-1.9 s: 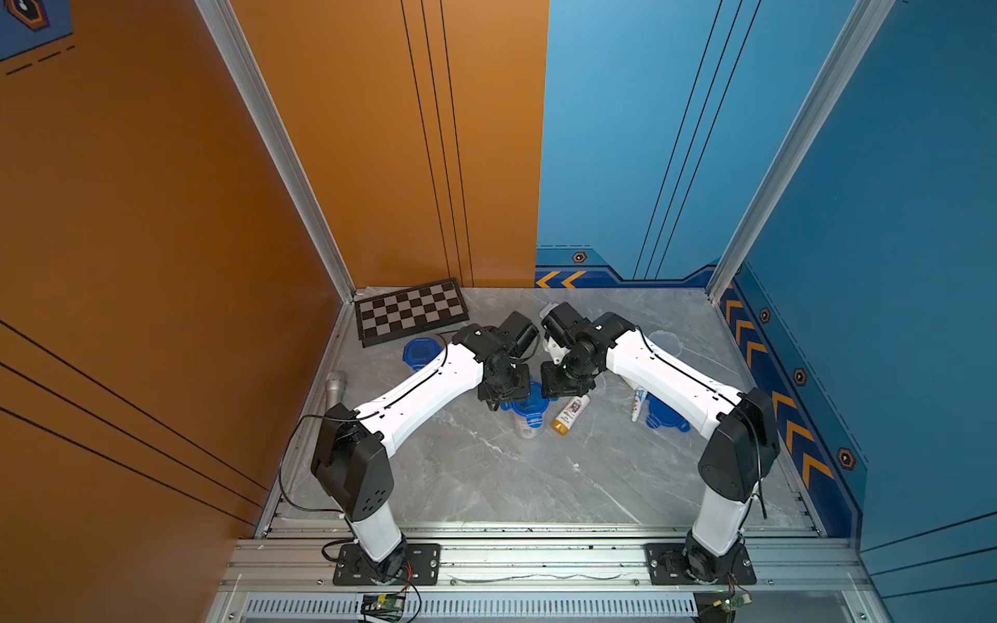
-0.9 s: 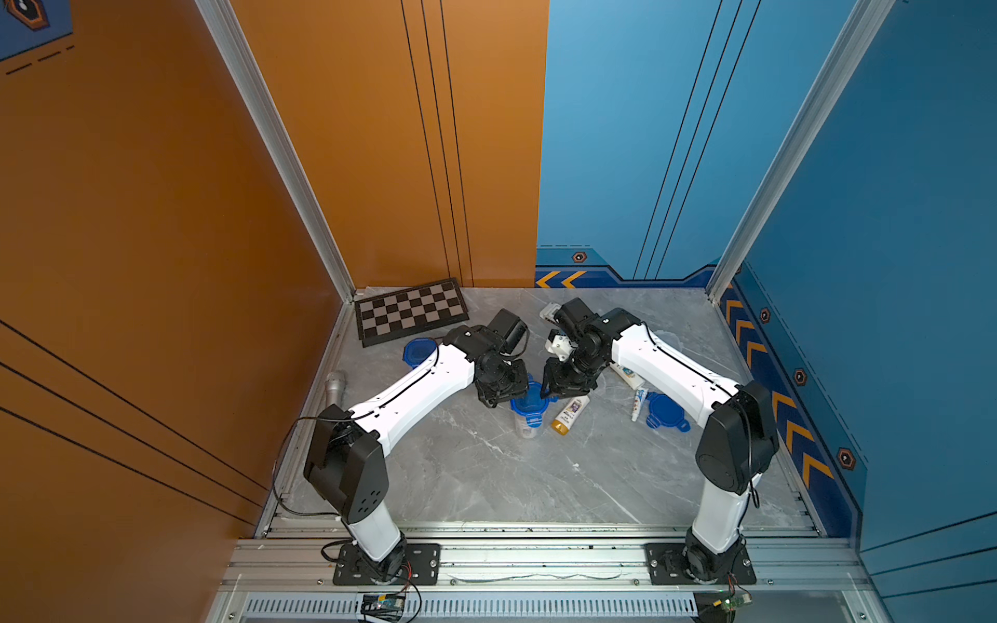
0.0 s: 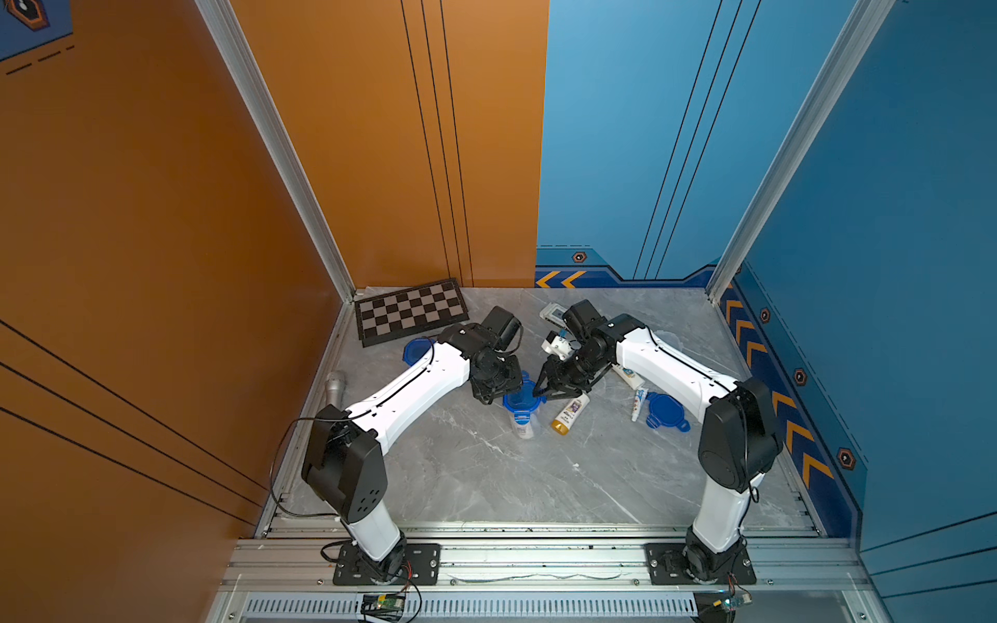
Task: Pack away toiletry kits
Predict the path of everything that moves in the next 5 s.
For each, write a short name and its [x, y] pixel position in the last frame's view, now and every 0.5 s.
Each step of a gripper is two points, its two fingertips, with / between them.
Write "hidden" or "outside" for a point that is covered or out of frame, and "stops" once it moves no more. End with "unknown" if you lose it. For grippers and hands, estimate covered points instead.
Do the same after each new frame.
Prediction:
blue clip lid: [523, 397] [525, 410] [525, 414] [525, 415] [525, 416] [525, 417] [524, 417] [521, 415] [518, 411] stops
robot's right gripper: [532, 396]/[544, 399] [524, 401]/[534, 405] [524, 399]/[540, 403] [524, 388]/[540, 390] [531, 406]/[549, 405] [529, 425]/[545, 425] [530, 433]/[546, 435] [523, 427]/[539, 430] [518, 422]/[533, 427] stops

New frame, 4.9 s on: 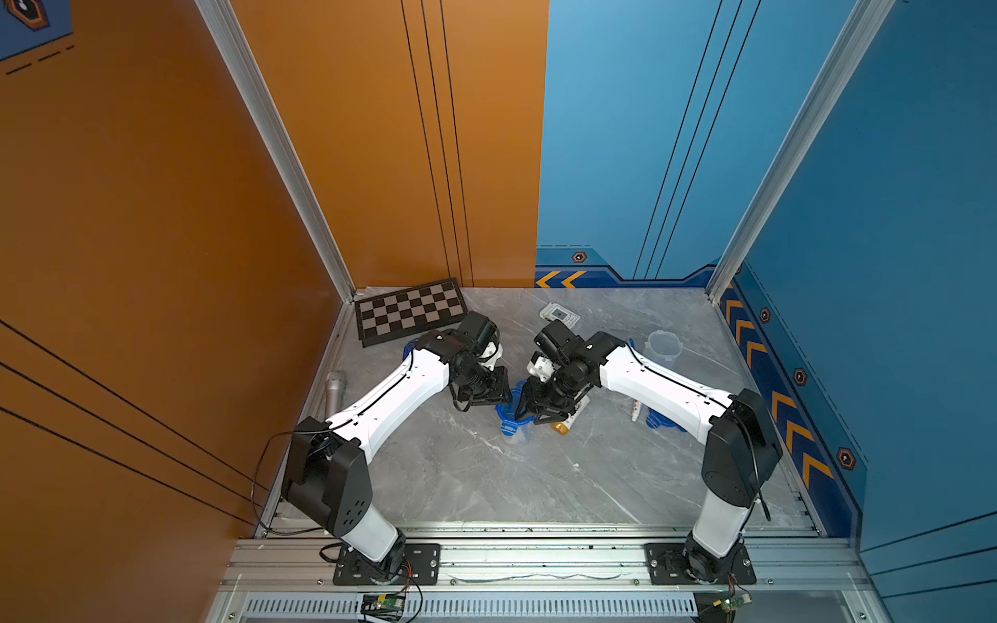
robot's left gripper: [499, 404]/[512, 403] [498, 404]/[512, 402] [502, 411]/[515, 409] [494, 410]/[512, 406] [490, 388]/[500, 385] [488, 387]/[494, 385] [483, 385]/[490, 383] [483, 387]/[490, 385] [483, 387]/[490, 385] [479, 383]/[492, 380] [501, 378]/[514, 376]
robot's right gripper: [515, 418]/[533, 422] [516, 416]/[533, 420] [512, 379]/[528, 383] [513, 366]/[529, 368] [519, 385]/[537, 384] [526, 420]/[548, 413] [543, 411]/[565, 405] [529, 415]/[556, 406] [536, 409]/[562, 402] [543, 401]/[570, 396] [537, 396]/[557, 396]

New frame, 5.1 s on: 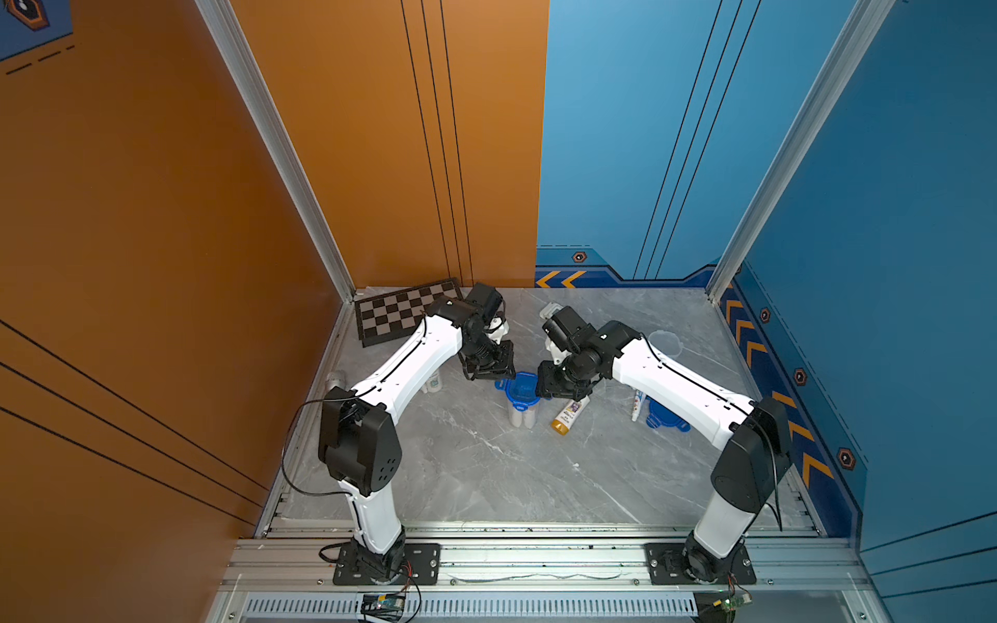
blue clip lid: [522, 389] [520, 389] [520, 388] [522, 388] [523, 389] [523, 389] [523, 388] [514, 376] [484, 340] stops
clear tub with toiletries: [522, 408] [522, 408] [520, 407] [522, 407] [523, 407] [523, 407] [523, 406] [516, 393] [486, 355] stops
robot's left gripper: [502, 378]/[515, 377] [502, 381]/[519, 380] [506, 390]/[524, 385] [508, 390]/[525, 383] [500, 388]/[535, 378] [506, 384]/[547, 386] [506, 387]/[546, 391] [498, 377]/[533, 380] [470, 339]/[502, 340] [466, 338]/[503, 341] [474, 331]/[514, 340]
robot's right gripper: [536, 394]/[556, 395] [529, 396]/[546, 398] [526, 391]/[542, 394] [525, 385]/[540, 390] [535, 384]/[560, 392] [576, 367]/[610, 382] [588, 370]/[622, 384] [594, 369]/[629, 384] [599, 367]/[636, 380] [616, 350]/[656, 361] [657, 340]/[696, 353]

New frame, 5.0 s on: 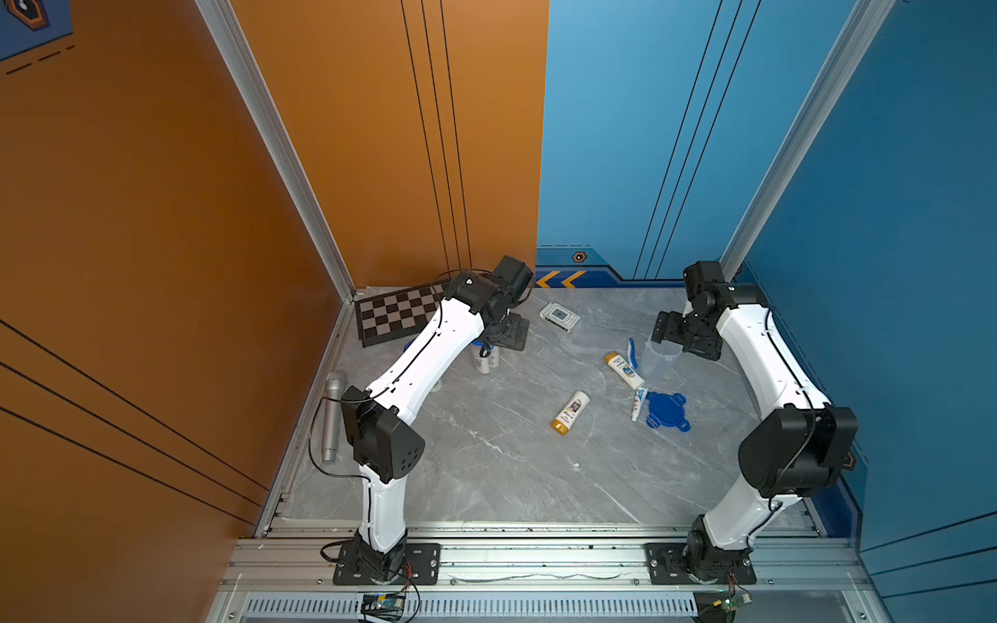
clear plastic tub: [662, 350] [659, 349] [637, 354] [602, 361] [567, 369] [554, 372] stops
white bottle with yellow cap: [625, 371] [625, 371] [621, 371] [616, 372] [610, 373] [608, 374] [608, 374] [608, 374] [608, 375] [609, 375] [594, 366]
robot's left gripper: [474, 331]/[514, 340] [491, 340]/[532, 350] [488, 347]/[529, 354] [477, 351]/[518, 356] [459, 365]/[501, 369] [453, 368]/[495, 370] [462, 367]/[503, 368] [493, 372]/[533, 375] [498, 374]/[538, 377] stops
robot's right gripper: [657, 340]/[696, 353] [661, 351]/[680, 356] [658, 356]/[662, 357] [634, 349]/[639, 349] [573, 368]/[578, 367] [558, 380]/[571, 379] [555, 366]/[582, 366] [623, 354]/[661, 360] [611, 378]/[643, 381] [600, 382]/[620, 382] [606, 383]/[614, 383]

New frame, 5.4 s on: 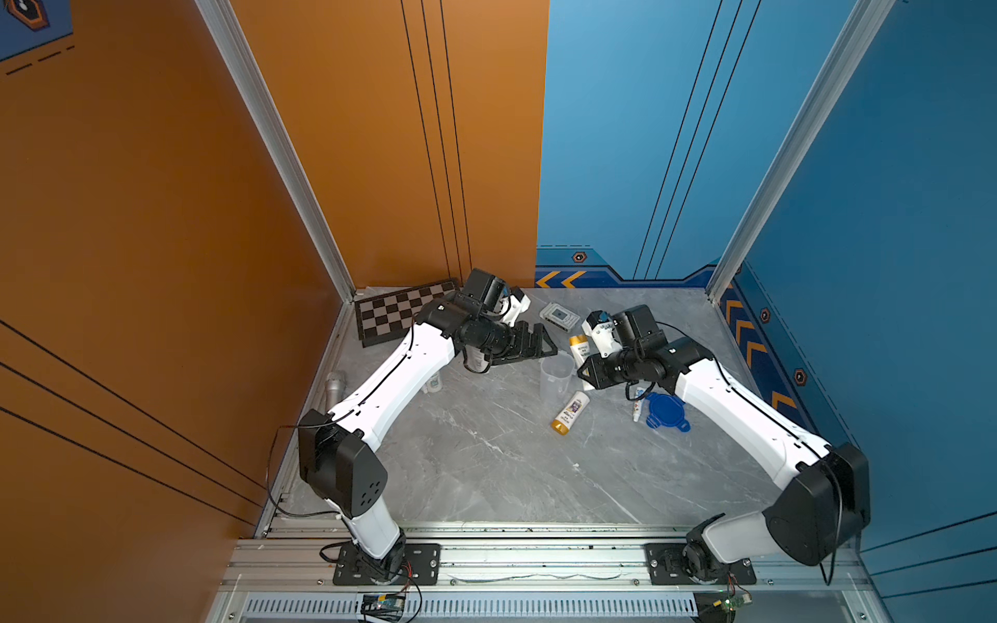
white bottle with orange cap: [570, 413] [570, 413] [570, 413] [570, 413] [570, 413] [570, 413] [572, 413] [577, 416] [579, 421] [570, 436] [564, 447]
white bottle with yellow cap: [583, 358] [559, 368] [556, 367] [549, 360] [553, 351] [556, 358] [557, 368] stops
robot's left gripper: [525, 358]/[556, 352] [553, 357]/[570, 353] [558, 357]/[564, 355] [549, 336]/[556, 337] [555, 328]/[562, 330] [562, 336]/[569, 339] [558, 346]/[568, 350] [554, 345]/[571, 352] [545, 334]/[563, 339] [524, 343]/[542, 346] [505, 350]/[526, 352]
robot's right gripper: [580, 373]/[587, 371] [553, 383]/[560, 380] [548, 384]/[573, 376] [587, 403]/[617, 411] [579, 413]/[608, 424] [567, 408]/[593, 420] [572, 402]/[593, 412] [584, 407]/[605, 417] [576, 397]/[596, 403] [574, 424]/[592, 429] [559, 433]/[589, 431]

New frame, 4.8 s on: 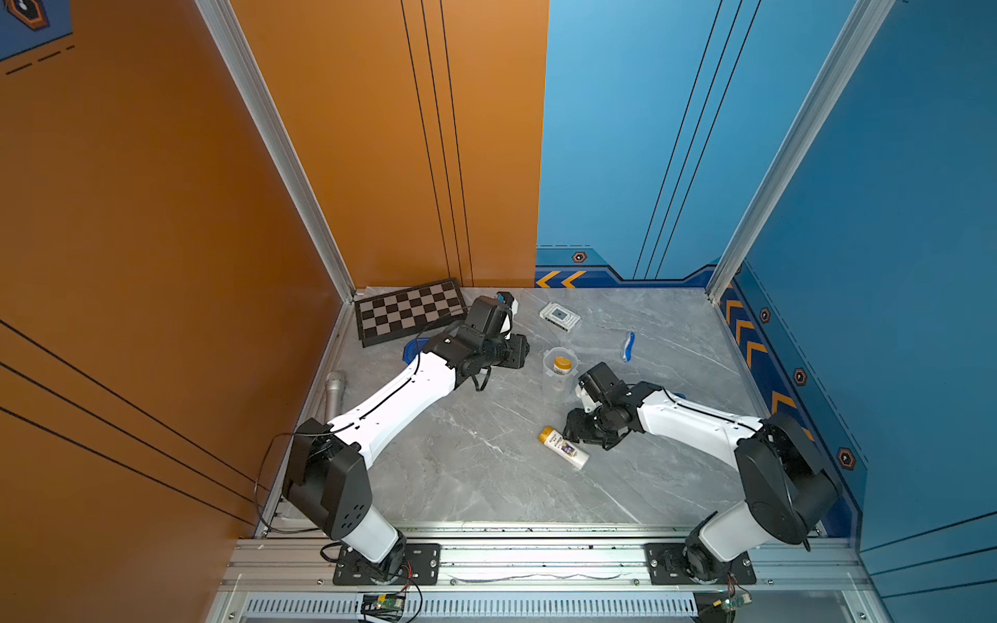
white bottle with orange cap: [564, 447] [564, 447] [562, 448] [548, 433] [536, 419] [532, 415] [532, 390] [546, 347] [561, 349] [556, 360] [553, 366]
robot's left gripper: [510, 346]/[528, 348] [492, 358]/[522, 359] [475, 369]/[506, 366] [479, 413]/[511, 404] [509, 413]/[532, 402] [527, 412]/[539, 405] [529, 397]/[534, 394] [545, 323]/[554, 324] [562, 326]/[570, 330] [559, 332]/[568, 337] [559, 339]/[567, 344]
robot's right gripper: [564, 437]/[584, 439] [550, 453]/[581, 441] [558, 465]/[574, 455] [547, 452]/[559, 444] [536, 442]/[547, 435] [531, 435]/[542, 428] [532, 418]/[560, 406] [633, 365]/[668, 376] [627, 349]/[657, 358] [618, 350]/[643, 358] [622, 353]/[635, 357]

